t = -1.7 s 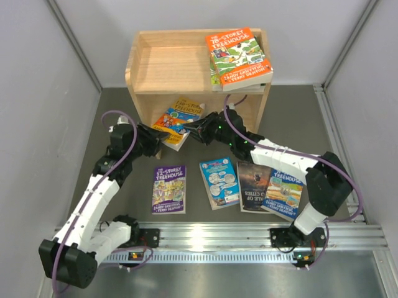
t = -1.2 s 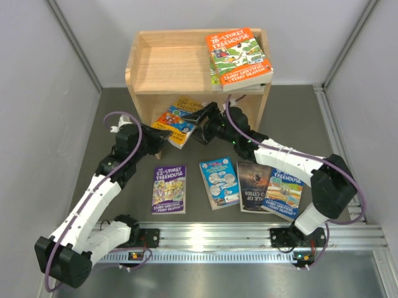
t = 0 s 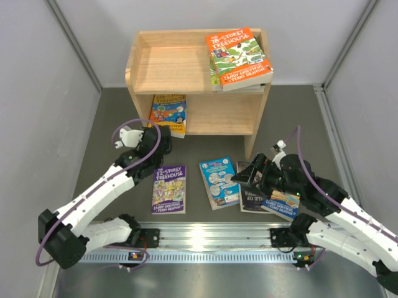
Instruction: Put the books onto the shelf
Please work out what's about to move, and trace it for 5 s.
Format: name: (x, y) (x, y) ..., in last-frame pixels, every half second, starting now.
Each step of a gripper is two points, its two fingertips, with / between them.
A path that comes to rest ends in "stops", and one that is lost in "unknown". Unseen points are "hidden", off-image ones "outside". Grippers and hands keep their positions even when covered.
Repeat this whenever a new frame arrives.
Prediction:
purple Treehouse book: (169, 189) (169, 189) (169, 189) (169, 189) (171, 188) (179, 186) (192, 184) (189, 177) (185, 169) (181, 161) (179, 155)
robot's left gripper: (165, 131)/(165, 127) (160, 146)/(167, 126) (150, 173)/(164, 158) (140, 195)/(156, 180) (150, 207)/(165, 193) (163, 199)/(173, 188) (162, 197)/(172, 184) (168, 187)/(174, 174) (178, 173)/(180, 171) (178, 160)/(179, 157) (177, 149)/(177, 146)
robot's right gripper: (232, 178)/(245, 188) (234, 182)/(249, 190) (221, 186)/(236, 191) (194, 192)/(210, 195) (180, 194)/(197, 197) (177, 193)/(183, 194) (192, 194)/(195, 195) (187, 185)/(189, 186) (179, 185)/(181, 186) (181, 183)/(193, 191) (187, 179)/(192, 190)

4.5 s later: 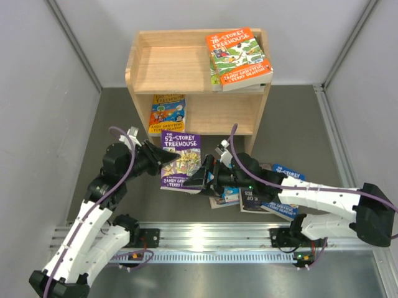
purple Treehouse book: (181, 161) (179, 154) (176, 148) (176, 155) (178, 158) (177, 150) (183, 147) (190, 139) (199, 124) (191, 118) (177, 111)
robot's left gripper: (177, 158)/(179, 155) (176, 147)/(176, 143) (174, 145)/(173, 141) (172, 153)/(172, 150) (174, 159)/(176, 155) (171, 152)/(176, 146) (167, 159)/(179, 149) (162, 161)/(174, 151) (156, 167)/(169, 156) (156, 167)/(169, 157) (155, 170)/(168, 160)
robot's right gripper: (184, 185)/(196, 192) (186, 176)/(189, 188) (184, 164)/(181, 178) (189, 170)/(189, 173) (193, 176)/(194, 178) (189, 168)/(191, 169) (198, 158)/(201, 159) (208, 147)/(210, 149) (216, 134)/(217, 136) (205, 129)/(206, 131) (188, 117)/(189, 120)

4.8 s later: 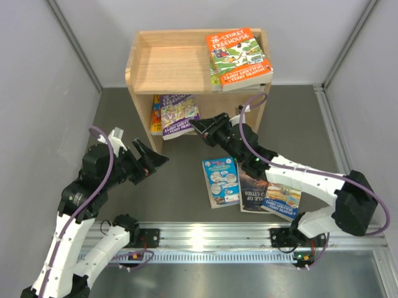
yellow Treehouse book: (170, 110) (174, 109) (177, 107) (178, 107) (179, 106) (179, 106) (177, 106) (170, 108) (164, 109) stops
purple Treehouse book: (179, 112) (174, 109) (170, 106) (171, 106) (171, 105) (171, 105) (170, 105) (167, 106) (164, 107) stops
robot's left gripper: (155, 169)/(168, 158) (154, 172)/(168, 162) (153, 173)/(167, 164) (154, 175)/(168, 165) (154, 176)/(167, 166) (153, 178)/(166, 168) (153, 182)/(166, 172) (154, 185)/(166, 174) (152, 184)/(165, 173) (161, 188)/(175, 178) (173, 191)/(186, 180)
robot's right gripper: (191, 121)/(192, 123) (181, 115)/(182, 117) (177, 114)/(184, 127) (210, 125)/(211, 126) (208, 121)/(208, 121) (208, 119)/(208, 119) (201, 111)/(201, 111) (187, 121)/(187, 121) (190, 126)/(190, 126) (216, 140)/(234, 148) (235, 190)/(258, 190)

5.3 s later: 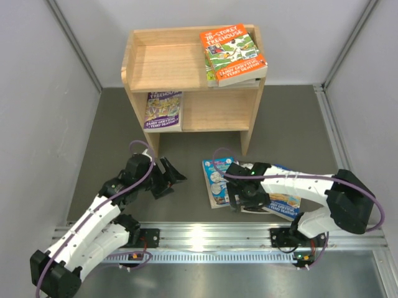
dark Tale of Two Cities book: (256, 188) (259, 187) (257, 179) (239, 148) (227, 175) (226, 160) (222, 154) (212, 150) (210, 159) (203, 161) (199, 163)
robot's left gripper: (173, 190)/(186, 179) (173, 190)/(186, 179) (173, 190)/(186, 179) (186, 173)/(195, 162) (206, 172)/(209, 159) (203, 180)/(204, 167) (211, 165)/(209, 152) (203, 152)/(203, 149) (200, 162)/(202, 160) (193, 164)/(196, 162) (190, 165)/(193, 163)
robot's right gripper: (237, 210)/(259, 206) (245, 209)/(257, 206) (250, 202)/(253, 201) (236, 168)/(238, 169) (225, 177)/(225, 178) (231, 165)/(230, 166) (227, 161)/(225, 162) (232, 169)/(223, 174) (243, 174)/(230, 181) (225, 176)/(220, 184) (215, 179)/(213, 184)

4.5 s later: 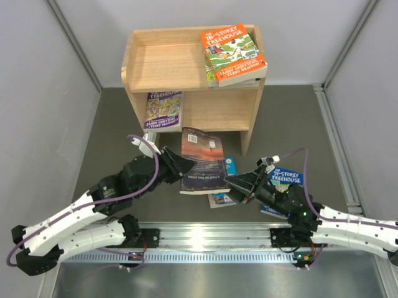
dark Tale of Two Cities book: (203, 161) (199, 163) (195, 162) (204, 153) (215, 133) (201, 120) (189, 111) (176, 107) (164, 110) (164, 107) (165, 104)
robot's left gripper: (192, 164)/(195, 162) (189, 165)/(192, 163) (186, 166)/(189, 164) (171, 171)/(178, 165) (163, 176)/(175, 167) (159, 179)/(171, 171) (157, 180)/(169, 172) (152, 182)/(163, 173) (146, 185)/(157, 176) stops
robot's right gripper: (225, 177)/(219, 184) (214, 179)/(213, 184) (212, 178)/(212, 180) (216, 160)/(218, 161) (225, 144)/(227, 145) (211, 127)/(211, 129) (207, 111)/(207, 113) (184, 109)/(185, 111) (173, 116)/(174, 118) (175, 114)/(176, 116) (176, 106)/(177, 108)

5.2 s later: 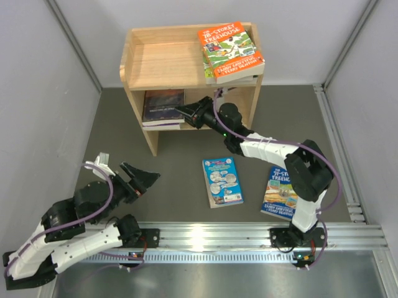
light blue book: (223, 182) (223, 182) (223, 182) (223, 182) (223, 182) (224, 179) (223, 181) (222, 182) (224, 170) (224, 157) (221, 148)
robot's left gripper: (148, 184)/(159, 174) (153, 183)/(166, 173) (156, 184)/(170, 174) (168, 181)/(187, 171) (192, 198)/(210, 189) (211, 195)/(225, 185) (221, 193)/(227, 187) (219, 195)/(225, 189) (220, 189)/(229, 181) (205, 181)/(213, 169) (203, 176)/(209, 163)
robot's right gripper: (175, 109)/(175, 111) (182, 113)/(187, 127) (197, 138)/(206, 149) (210, 154)/(223, 161) (232, 189)/(251, 195) (224, 192)/(240, 200) (223, 192)/(237, 201) (225, 179)/(236, 190) (234, 177)/(235, 179) (233, 157)/(234, 159) (231, 147)/(231, 150)

